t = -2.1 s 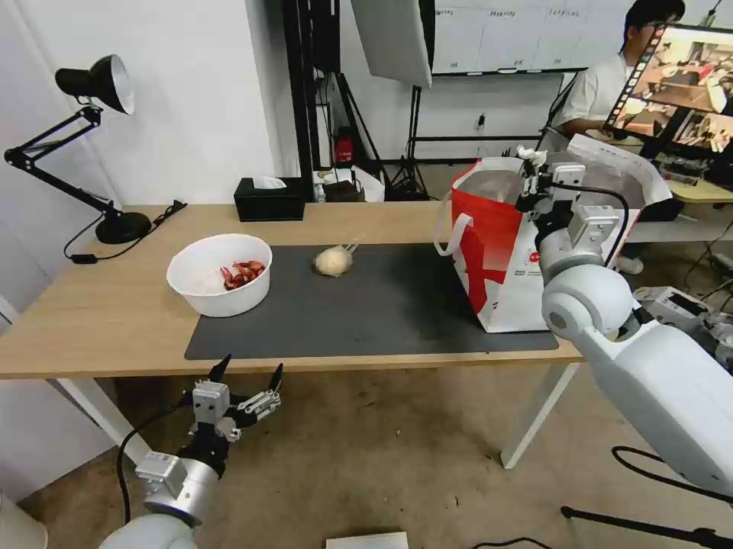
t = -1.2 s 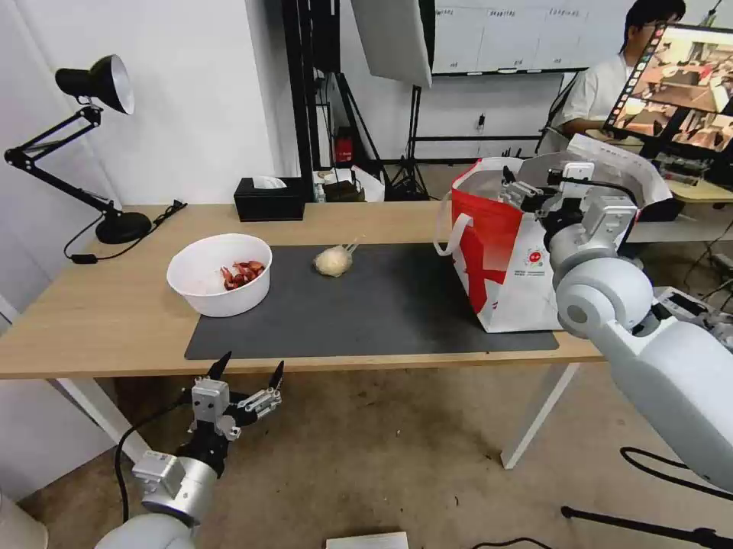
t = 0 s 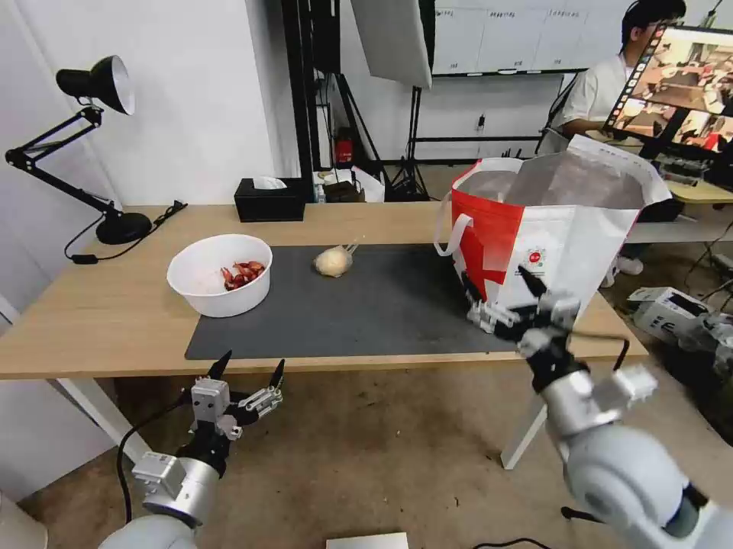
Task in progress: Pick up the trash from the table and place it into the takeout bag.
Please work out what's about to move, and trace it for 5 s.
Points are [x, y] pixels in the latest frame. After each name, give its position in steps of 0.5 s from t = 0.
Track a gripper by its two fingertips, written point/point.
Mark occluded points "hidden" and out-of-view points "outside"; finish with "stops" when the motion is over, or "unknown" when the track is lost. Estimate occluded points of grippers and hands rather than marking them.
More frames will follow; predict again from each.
robot's right gripper: [520, 274]/[465, 281] [514, 368]/[459, 375] [507, 383]/[454, 389] [507, 382]/[454, 387] [510, 379]/[456, 386] [490, 337]/[439, 348] [449, 273]/[404, 288] [390, 236]/[350, 246] [365, 231]/[329, 240] [348, 242]/[313, 255] [348, 247]/[313, 260]

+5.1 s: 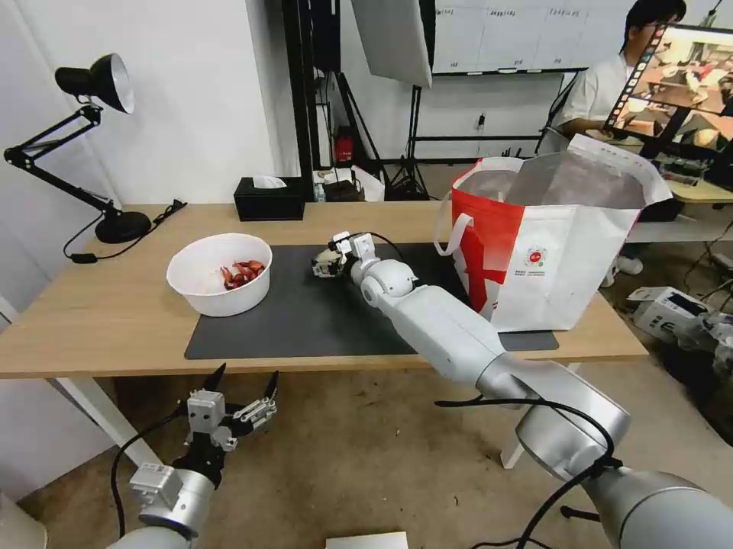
plastic-wrapped beige bun: [333, 261] [333, 260] [335, 259] [351, 236] [370, 207] hidden hidden hidden hidden hidden hidden
robot's right gripper: [347, 249]/[314, 262] [339, 253]/[324, 259] [333, 256]/[332, 257] [348, 237]/[347, 238] [399, 175]/[397, 175] [501, 127]/[499, 127] [525, 151]/[519, 152] [539, 161]/[500, 165] [546, 165]/[488, 170] [543, 159]/[485, 159] [524, 219]/[468, 226]

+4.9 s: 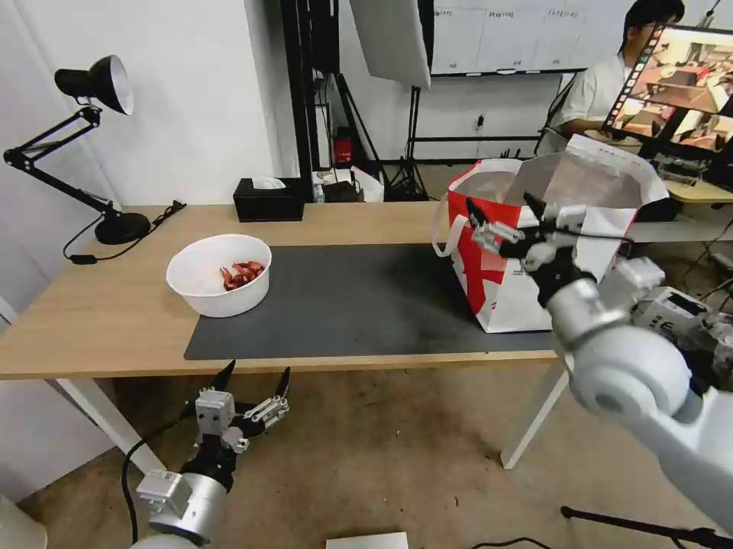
robot's left gripper: [232, 364]/[288, 370] [235, 366]/[291, 372] [239, 369]/[295, 376] [240, 370]/[296, 377] [237, 368]/[292, 374] [200, 319]/[254, 320] [165, 280]/[216, 278] [153, 266]/[200, 260] [150, 267]/[197, 259] [150, 275]/[195, 263] [160, 287]/[199, 272]
robot's right gripper: [525, 198]/[468, 204] [530, 311]/[476, 318] [512, 363]/[460, 371] stops

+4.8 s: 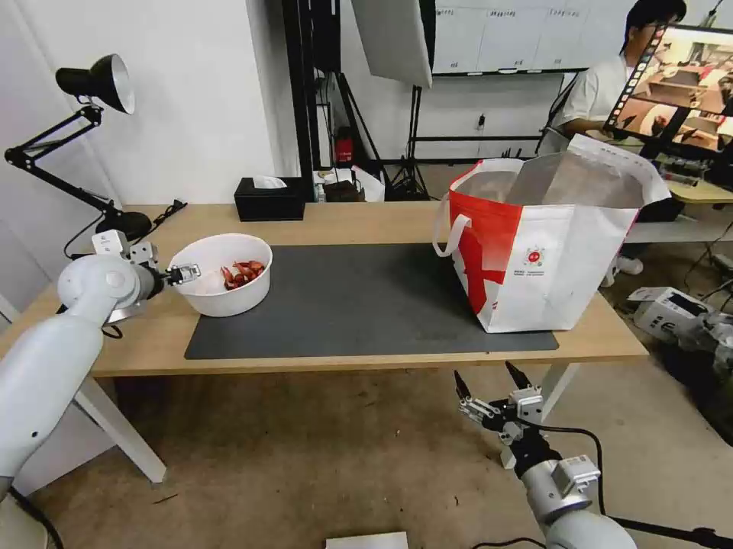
white bowl with crayfish shells: [220, 274] [220, 274] [224, 276] [236, 263] [254, 241] [272, 218] [333, 185] [399, 139] [472, 116] [509, 128] [515, 153]
robot's left gripper: [155, 284]/[199, 270] [168, 284]/[193, 275] [182, 280]/[183, 280] [189, 272]/[190, 272] [190, 234]/[191, 234] [205, 218]/[205, 218] [283, 175]/[283, 174] [350, 124]/[350, 123] [423, 97]/[423, 97] [460, 106]/[460, 106] [466, 135]/[466, 135]

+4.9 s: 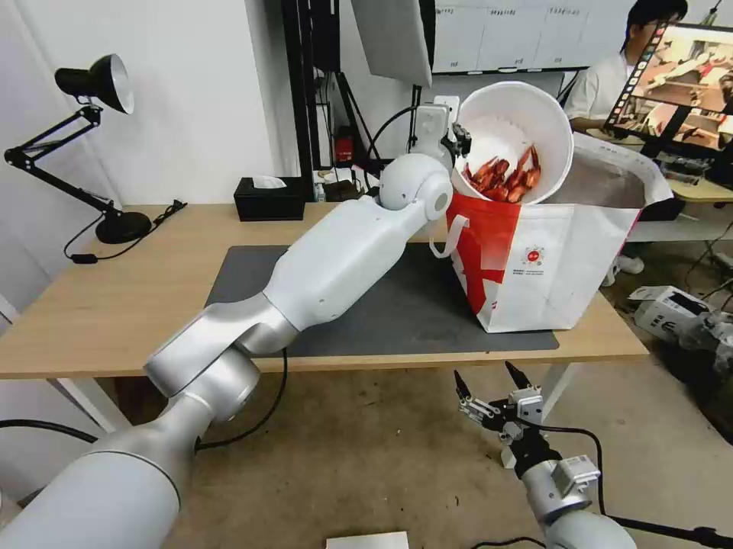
white bowl with crayfish shells: [512, 146] [528, 177] [532, 206] [526, 220] [514, 228] [503, 236] stops
robot's left gripper: [459, 127]/[460, 127] [479, 158]/[480, 158] [484, 185]/[485, 185] [488, 193]/[488, 193] [478, 192]/[496, 197] [467, 182]/[512, 195] [424, 152]/[474, 163] [344, 155]/[395, 160] [252, 213]/[303, 215] [210, 271]/[265, 272] [181, 337]/[241, 338]

